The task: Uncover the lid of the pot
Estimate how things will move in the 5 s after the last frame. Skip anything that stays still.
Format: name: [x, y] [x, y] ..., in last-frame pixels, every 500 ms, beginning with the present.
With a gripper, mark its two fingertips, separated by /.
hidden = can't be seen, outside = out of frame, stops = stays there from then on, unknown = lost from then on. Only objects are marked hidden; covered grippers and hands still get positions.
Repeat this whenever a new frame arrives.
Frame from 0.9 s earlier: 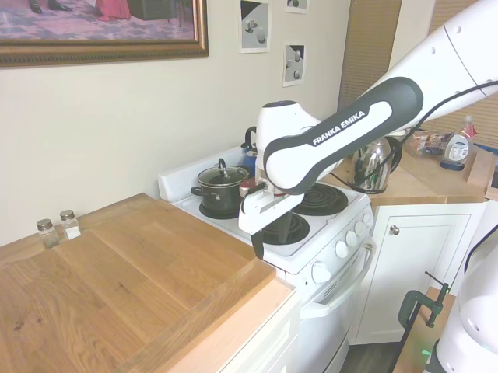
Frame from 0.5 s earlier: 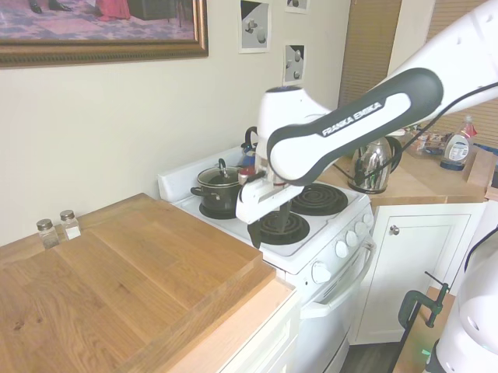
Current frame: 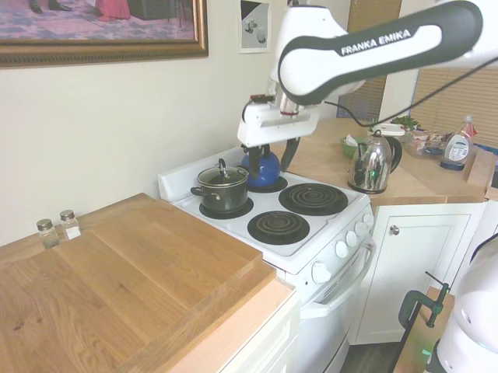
glass pot lid: [223, 175] [223, 175] [223, 175] [223, 175] [223, 175] [223, 174] [222, 169] [206, 158] [172, 192] [151, 220] [146, 235]
robot gripper: [255, 178]/[282, 171] [224, 155]/[251, 154] [216, 162]/[243, 160] [213, 167]/[235, 166] [220, 171]/[230, 170] [223, 170]/[227, 170] [221, 164]/[225, 164] [205, 152]/[209, 151] [168, 185]/[173, 184] [146, 212]/[151, 210] [143, 228]/[148, 226]

